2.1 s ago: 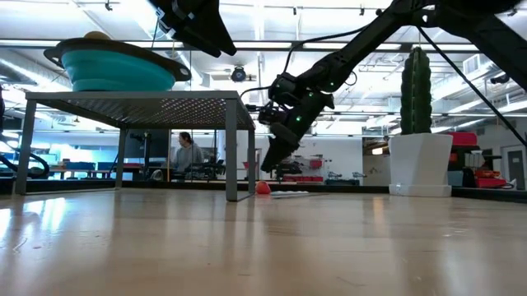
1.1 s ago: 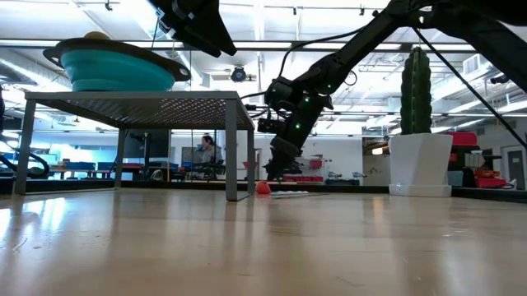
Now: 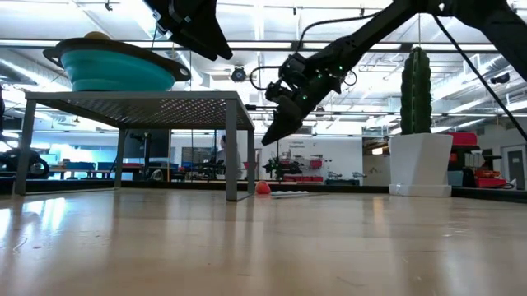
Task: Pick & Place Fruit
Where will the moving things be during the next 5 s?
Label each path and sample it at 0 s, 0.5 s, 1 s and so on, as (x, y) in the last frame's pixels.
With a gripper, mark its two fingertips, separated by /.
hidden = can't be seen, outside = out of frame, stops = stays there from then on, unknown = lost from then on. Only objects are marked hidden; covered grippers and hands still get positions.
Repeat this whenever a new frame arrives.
red strawberry: (263, 188) (263, 188) (263, 188) (262, 188) (261, 188) (263, 189) (274, 179) (258, 117) (235, 44) (231, 28) (231, 25)
robot's left gripper: (217, 58)/(231, 57) (216, 57)/(232, 56) (215, 55)/(231, 59) (215, 57)/(232, 59) (214, 59)/(234, 54) (214, 58)/(233, 51) (213, 57)/(232, 49) (209, 42)/(229, 40) (189, 2)/(211, 0) (196, 11)/(209, 36) (219, 6)/(230, 31)
robot's right gripper: (263, 142)/(263, 143) (266, 155)/(269, 157) (261, 171)/(266, 173) (263, 180)/(267, 180) (258, 184)/(262, 183) (260, 186)/(262, 184) (273, 184)/(273, 182) (269, 112)/(271, 113) (235, 40)/(234, 47) (231, 2)/(226, 14) (233, 13)/(228, 26)

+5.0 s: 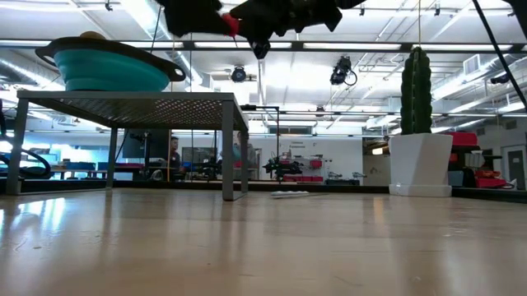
red strawberry: (231, 25) (234, 20) (239, 13) hidden hidden hidden hidden hidden (204, 4) hidden hidden
robot's left gripper: (219, 6)/(230, 31) outside/(252, 12) outside/(253, 8) outside/(250, 7) outside/(250, 7) outside/(249, 5) outside/(245, 6) outside/(239, 8) (187, 9)/(192, 11) (147, 29)/(155, 26) (140, 39)/(153, 37)
robot's right gripper: (233, 13)/(228, 26) (238, 0)/(231, 16) outside/(233, 15) outside/(236, 8) outside outside outside/(232, 5) outside outside/(264, 14) (275, 36)/(261, 54) (273, 44)/(257, 59)

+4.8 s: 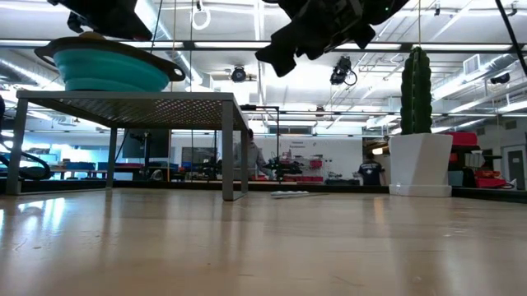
grey metal rack: (127, 146) (127, 146) (127, 146) (127, 146) (127, 146) (127, 145) (137, 145) (145, 145) (149, 145) stops
teal colander bowl: (110, 66) (110, 66) (110, 66) (110, 66) (110, 66) (110, 68) (113, 73) (118, 75) (121, 77) stops
round yellow fruit: (92, 44) (92, 44) (92, 44) (92, 44) (92, 44) (99, 49) (111, 53) (120, 56) (125, 58) stops
robot's left gripper: (142, 38)/(151, 36) (139, 38)/(157, 34) (171, 21)/(183, 10) (180, 2)/outside outside outside outside outside outside outside outside
robot's right gripper: (274, 40)/(259, 57) (267, 49)/(252, 61) (254, 39)/(240, 48) (224, 63)/(223, 65) (212, 87)/(213, 89) (222, 106)/(223, 106) (233, 117)/(234, 117) (234, 116)/(235, 116) (231, 129)/(232, 129) (228, 125)/(229, 125) (229, 109)/(229, 110)

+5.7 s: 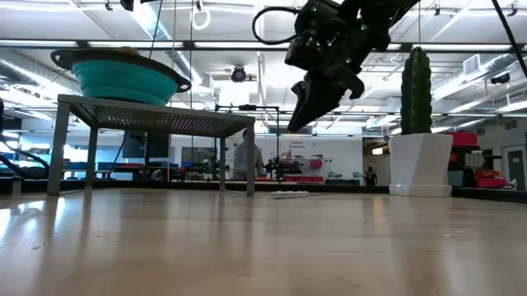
robot's left gripper: outside outside (190, 0)/outside (190, 1)/outside outside (192, 23)/(194, 20) (236, 50)/(239, 49) (227, 69)/(228, 66) (214, 47)/(213, 41) (245, 35)/(247, 28) (267, 50)/(269, 44)
robot's right gripper: (293, 128)/(290, 129) (294, 131)/(293, 133) (325, 166)/(325, 167) (321, 176)/(323, 177) (291, 151)/(294, 152) (276, 131)/(279, 132) (294, 156)/(297, 155) (290, 151)/(293, 151) (280, 143)/(283, 145) (308, 156)/(311, 155) (323, 111)/(325, 111)

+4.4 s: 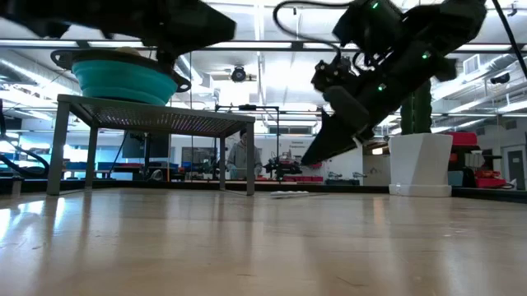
robot's left gripper: (234, 32)/(235, 24) (265, 47)/(267, 42) (267, 57)/(270, 52) (306, 80)/(312, 77) (306, 128)/(327, 125) (300, 159)/(318, 158) (297, 176)/(314, 177) (293, 177)/(307, 179) (273, 188)/(292, 190) (280, 196)/(298, 198) (285, 197)/(295, 198)
robot's right gripper: (304, 165)/(306, 166) (322, 123)/(326, 123) (331, 71)/(332, 74) (356, 25)/(356, 29) (373, 18)/(372, 22) (375, 21)/(373, 25) stops

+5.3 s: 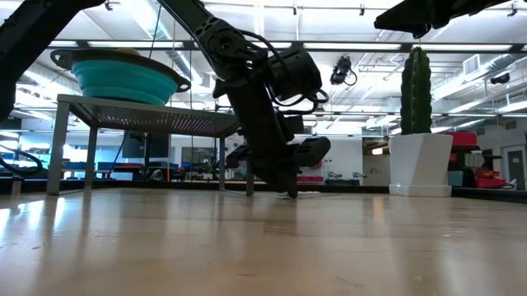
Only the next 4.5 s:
white-handled knife: (301, 194) (316, 159) (304, 96) (259, 77) (222, 90) (211, 105) (209, 109) (209, 111) hidden hidden
robot's left gripper: (291, 197)/(296, 197) (318, 165)/(323, 165) (295, 93)/(301, 93) (248, 73)/(255, 72) (219, 85)/(226, 85) (209, 102)/(215, 103) (204, 109)/(211, 110) (202, 112)/(214, 113) (207, 101)/(224, 102) (251, 52)/(270, 50)
robot's right gripper: (376, 22)/(374, 26) (377, 26)/(375, 29) (383, 2)/(382, 6) outside outside outside outside outside outside outside

